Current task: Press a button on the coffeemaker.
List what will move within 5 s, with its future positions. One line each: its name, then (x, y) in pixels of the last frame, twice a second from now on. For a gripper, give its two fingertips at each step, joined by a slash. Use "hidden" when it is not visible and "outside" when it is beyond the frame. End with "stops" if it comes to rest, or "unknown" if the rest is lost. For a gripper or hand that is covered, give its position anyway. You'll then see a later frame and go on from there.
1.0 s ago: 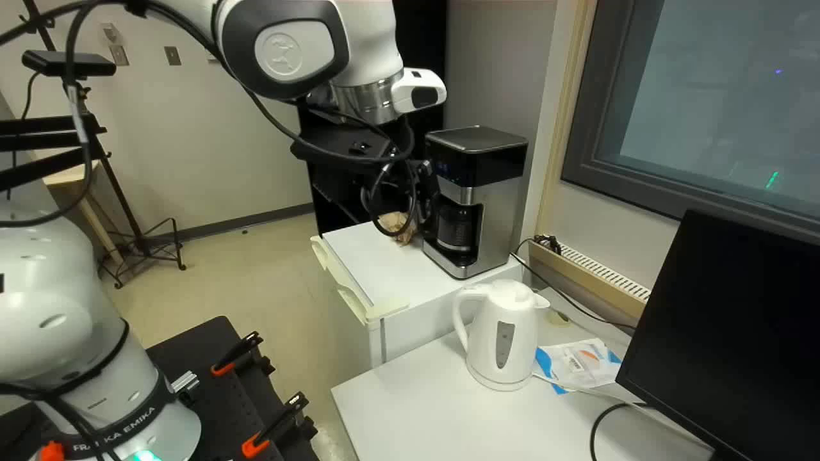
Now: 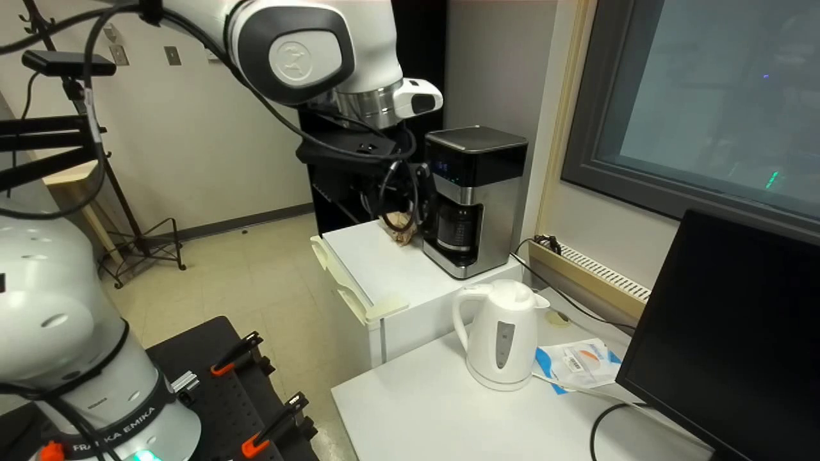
gripper: (422, 221)/(378, 212) (432, 225)/(394, 227) (453, 226)/(442, 231) (457, 211)/(456, 212) (450, 202)/(449, 203) (443, 198)/(442, 199) (449, 192)/(448, 193) (453, 194)/(452, 195) (453, 194)/(453, 195) (451, 193)/(451, 194) (445, 187)/(444, 188)

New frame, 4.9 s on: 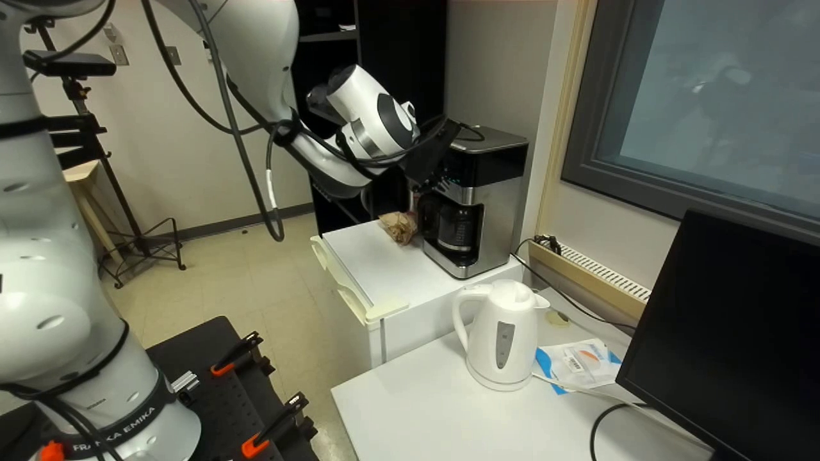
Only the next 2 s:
gripper: (446, 188)/(445, 189) (434, 189)/(433, 189) (419, 198)/(418, 199) (413, 202)/(412, 203) (409, 209)/(409, 210)

